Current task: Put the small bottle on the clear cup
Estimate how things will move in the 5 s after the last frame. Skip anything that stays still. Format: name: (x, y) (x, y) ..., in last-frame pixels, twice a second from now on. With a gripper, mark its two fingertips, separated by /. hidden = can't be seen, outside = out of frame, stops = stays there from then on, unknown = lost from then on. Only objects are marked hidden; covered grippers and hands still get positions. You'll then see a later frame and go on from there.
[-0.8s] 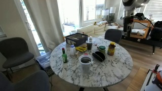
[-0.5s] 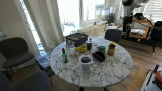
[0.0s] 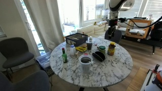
small red-capped bottle: (86, 56) (86, 56) (86, 56) (86, 56) (86, 56) (86, 56) (86, 56) (86, 56) (86, 50) (88, 47) (93, 38)
gripper: (113, 37)/(111, 38) (108, 41)/(105, 44) (97, 40)/(95, 43) (91, 46)/(88, 50) (89, 47)/(87, 51) (87, 51)/(85, 55) (86, 53)/(84, 57) (85, 54)/(84, 57) (85, 49)/(83, 51) (85, 47)/(84, 49) (93, 35)/(91, 37)

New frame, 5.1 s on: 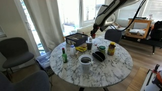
small red-capped bottle: (94, 36) (92, 36) (92, 36) (90, 38) (89, 40) stops
gripper: (93, 35)/(92, 36) (92, 34)/(90, 35) (92, 34)/(90, 36) (90, 37)/(88, 38) (89, 38)/(87, 40) (89, 39)/(87, 40) (88, 39)/(87, 40) (88, 39)/(87, 40) (88, 39)/(87, 40) (89, 38)/(86, 40) (87, 34)/(83, 37)

